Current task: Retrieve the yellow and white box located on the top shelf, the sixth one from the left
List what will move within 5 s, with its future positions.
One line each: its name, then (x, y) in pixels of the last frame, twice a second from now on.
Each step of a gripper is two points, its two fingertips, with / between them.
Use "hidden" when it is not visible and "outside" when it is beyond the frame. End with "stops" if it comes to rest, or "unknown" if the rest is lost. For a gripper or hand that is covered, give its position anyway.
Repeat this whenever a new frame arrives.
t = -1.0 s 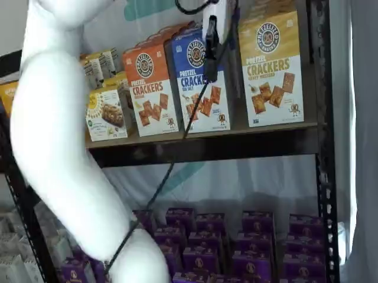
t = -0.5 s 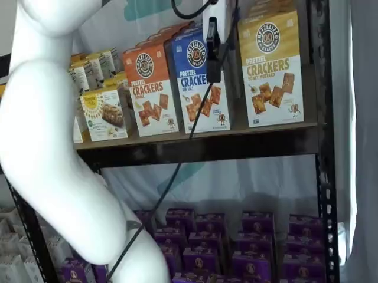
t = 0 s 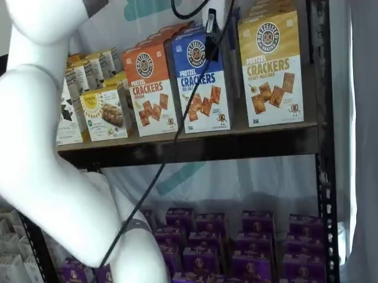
black two-finger gripper: (211, 60)/(229, 32) (223, 54)/(238, 28) (235, 49)/(248, 23) (247, 43)/(258, 19) (252, 42)/(261, 19) (253, 41)/(262, 19) (255, 40)/(263, 22) (256, 43)/(262, 28) (256, 45)/(261, 33) stops

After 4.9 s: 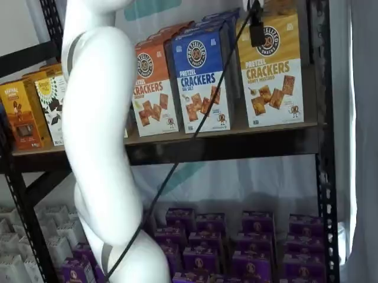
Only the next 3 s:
yellow and white pretzel cracker box: (270, 73) (267, 73) (263, 73) (259, 74) (241, 88) (222, 103) (211, 111)
black two-finger gripper: (258, 45)/(262, 35) (254, 45)/(259, 35) (250, 44)/(255, 34) (246, 44)/(252, 34) (227, 58)/(233, 48) (207, 73)/(215, 62) (195, 81)/(204, 70)

